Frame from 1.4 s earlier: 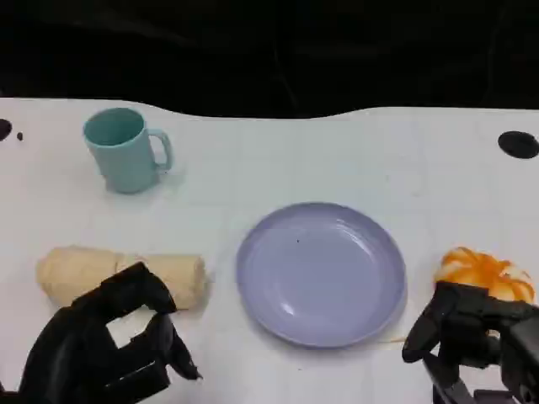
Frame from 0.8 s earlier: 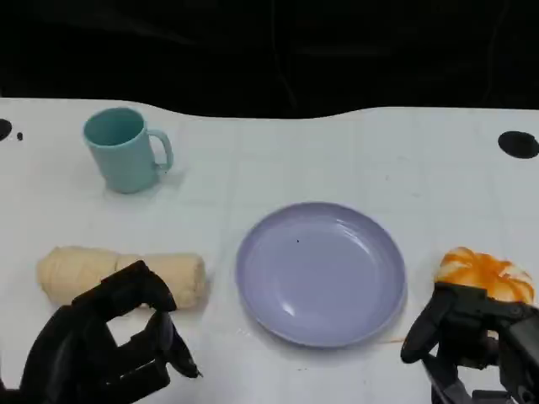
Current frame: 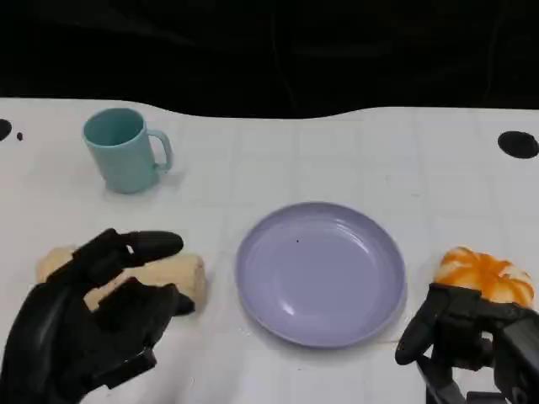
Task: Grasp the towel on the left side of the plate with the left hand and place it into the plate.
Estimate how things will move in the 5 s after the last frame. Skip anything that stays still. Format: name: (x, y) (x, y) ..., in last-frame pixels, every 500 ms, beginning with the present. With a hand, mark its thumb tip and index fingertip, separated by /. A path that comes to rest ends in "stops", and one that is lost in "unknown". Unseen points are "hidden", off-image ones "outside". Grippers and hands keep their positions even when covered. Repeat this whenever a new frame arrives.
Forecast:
rolled beige towel: (121, 279) (121, 279) (121, 279) (120, 280) (118, 284) (115, 292) (131, 264) (204, 243) (266, 236) (290, 250) (309, 263)
left robot hand: (191, 306)/(180, 243) (173, 306)/(177, 234) (156, 306)/(173, 224) (143, 308)/(168, 227) (140, 312)/(160, 248) (137, 320)/(153, 261) (152, 295)/(160, 231) (221, 276)/(232, 210) (283, 268)/(295, 203) (300, 277)/(318, 210) (305, 274)/(327, 186)
right robot hand: (419, 358)/(402, 360) (416, 360)/(398, 363) (414, 363)/(395, 365) (412, 364)/(393, 367) stops

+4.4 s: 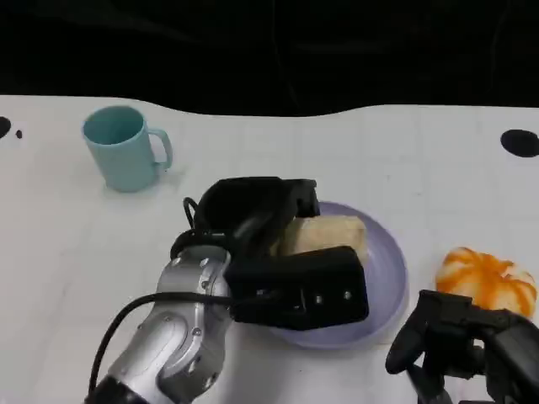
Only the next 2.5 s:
rolled beige towel: (285, 247) (309, 263) (311, 259) stops
left robot hand: (298, 277)/(314, 215) (310, 277)/(331, 189) (283, 261)/(310, 175) (249, 309)/(259, 231) (215, 356)/(207, 287) (202, 376)/(180, 311)

